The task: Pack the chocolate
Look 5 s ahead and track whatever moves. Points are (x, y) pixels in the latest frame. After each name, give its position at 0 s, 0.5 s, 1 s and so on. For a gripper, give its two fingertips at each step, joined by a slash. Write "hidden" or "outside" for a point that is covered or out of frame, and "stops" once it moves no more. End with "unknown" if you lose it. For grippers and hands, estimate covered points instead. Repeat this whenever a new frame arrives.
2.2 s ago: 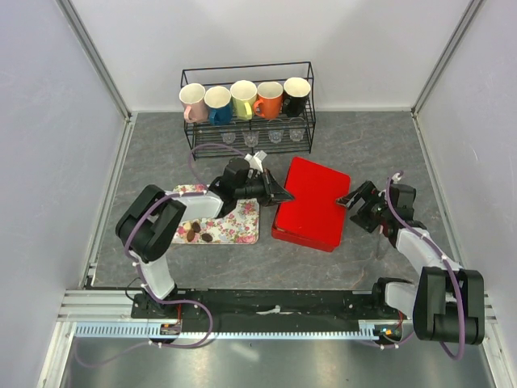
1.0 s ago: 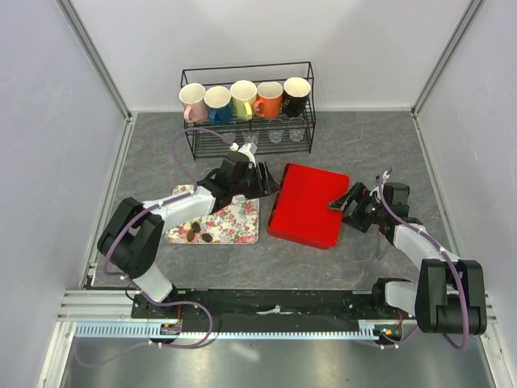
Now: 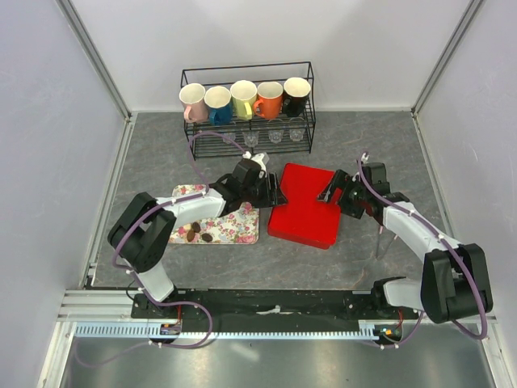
robot's left gripper: (274, 203)/(287, 202) (277, 207)/(288, 205) (279, 214)/(288, 212) (280, 214)/(289, 211) (279, 214)/(289, 211) (278, 213)/(289, 211) (278, 213)/(289, 211) (279, 217)/(291, 214) (280, 218)/(291, 215) (280, 219)/(287, 217) (276, 222)/(287, 219)
robot's right gripper: (318, 199)/(337, 209) (318, 197)/(340, 206) (319, 194)/(342, 203) (321, 205)/(343, 213) (321, 203)/(343, 211) (326, 193)/(349, 201) (335, 205)/(356, 212) (328, 217)/(347, 224) (325, 217)/(344, 224) stops

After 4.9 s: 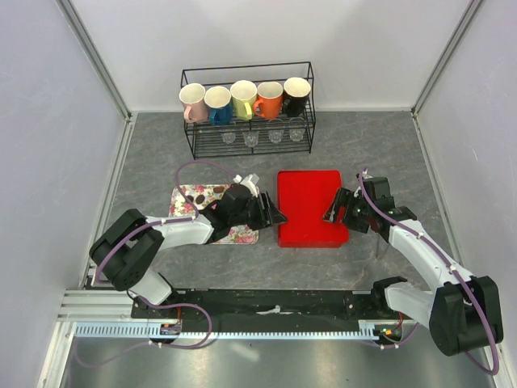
robot's left gripper: (276, 222)/(286, 219) (275, 221)/(289, 217) (277, 225)/(290, 222) (279, 231)/(293, 228) (279, 232)/(292, 229) (279, 236)/(292, 232) (283, 239)/(294, 236) stops
robot's right gripper: (323, 218)/(342, 224) (327, 210)/(350, 217) (327, 218)/(350, 224) (320, 219)/(342, 224) (320, 219)/(343, 224) (319, 218)/(342, 223) (321, 216)/(345, 222) (321, 216)/(346, 221) (318, 215)/(342, 218) (317, 214)/(340, 216) (319, 210)/(343, 212)

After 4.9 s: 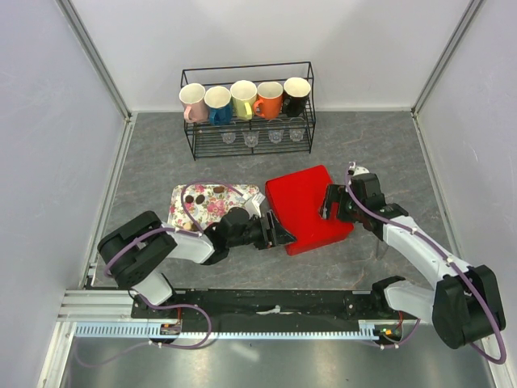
robot's left gripper: (285, 241)/(296, 239) (285, 241)/(296, 239) (284, 238)/(295, 235) (281, 235)/(294, 234) (276, 227)/(290, 225) (274, 207)/(289, 204) (273, 212)/(288, 208) (273, 211)/(288, 207) (274, 212)/(289, 208) (270, 207)/(285, 203) (237, 194)/(255, 189)
robot's right gripper: (319, 212)/(343, 214) (319, 213)/(343, 215) (321, 209)/(345, 212) (325, 209)/(349, 213) (333, 205)/(352, 210) (332, 198)/(345, 202) (331, 196)/(336, 198) (333, 195)/(337, 197) (332, 195)/(336, 196) (326, 196)/(346, 201) (293, 221)/(315, 211)

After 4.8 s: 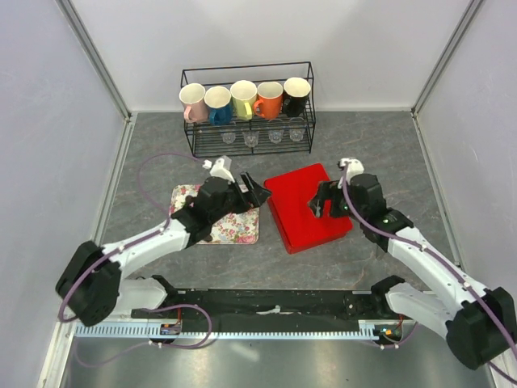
robot's left gripper: (252, 197)/(270, 192) (229, 201)/(248, 196) (219, 203)/(239, 198) (218, 205)/(238, 199) (218, 205)/(238, 200) (225, 209)/(244, 204) (237, 215)/(255, 210) (244, 217)/(262, 212) (259, 207)/(278, 203) (268, 200)/(287, 195) (270, 199)/(288, 193)
robot's right gripper: (309, 203)/(330, 200) (281, 249)/(298, 231) (288, 252)/(297, 235) (292, 255)/(298, 238) (296, 251)/(299, 241) (297, 246)/(297, 245) (292, 247)/(292, 247) (285, 236)/(292, 227) (333, 178)/(355, 180) (314, 176)/(331, 180) (306, 176)/(324, 178)

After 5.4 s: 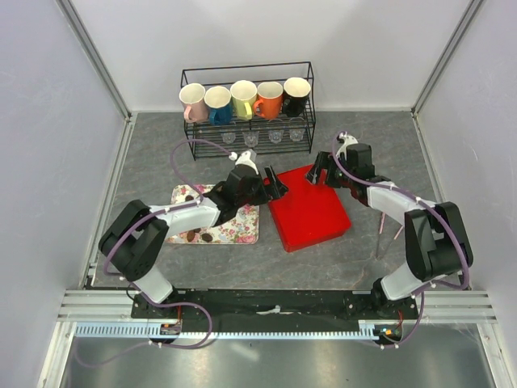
robot's left gripper: (267, 194)/(286, 189) (264, 187)/(284, 182) (262, 194)/(282, 189) (267, 203)/(287, 200) (277, 224)/(296, 221) (274, 240)/(293, 235) (280, 245)/(295, 236) (274, 233)/(287, 225) (273, 225)/(287, 217) (275, 230)/(286, 224) (276, 235)/(286, 231)
robot's right gripper: (306, 176)/(326, 178) (335, 171)/(355, 179) (346, 203)/(356, 216) (341, 213)/(348, 223) (341, 219)/(345, 225) (340, 223)/(342, 226) (341, 223)/(343, 226) (339, 228)/(340, 230) (337, 232)/(339, 234) stops

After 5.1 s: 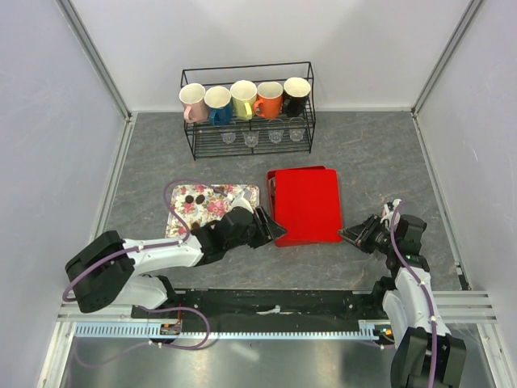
red box lid: (308, 205) (305, 206) (304, 202) (301, 202) (299, 203) (297, 203) (296, 203) (295, 204) (302, 206) (308, 209) (312, 210)
robot's left gripper: (276, 236)/(286, 231) (276, 239)/(283, 236) (275, 231)/(277, 230) (269, 227)/(271, 226) (263, 229)/(266, 228) (244, 229)/(261, 220) (252, 197)/(271, 189) (261, 198)/(280, 192) (263, 198)/(279, 193) (270, 210)/(283, 205) (273, 211)/(288, 206)
robot's right gripper: (338, 232)/(340, 234) (336, 232)/(338, 234) (335, 231)/(336, 232) (328, 231)/(341, 237) (331, 219)/(345, 226) (329, 200)/(344, 207) (318, 184)/(336, 190) (303, 182)/(323, 186) (301, 181)/(322, 185) (300, 180)/(321, 183) (305, 178)/(328, 179)

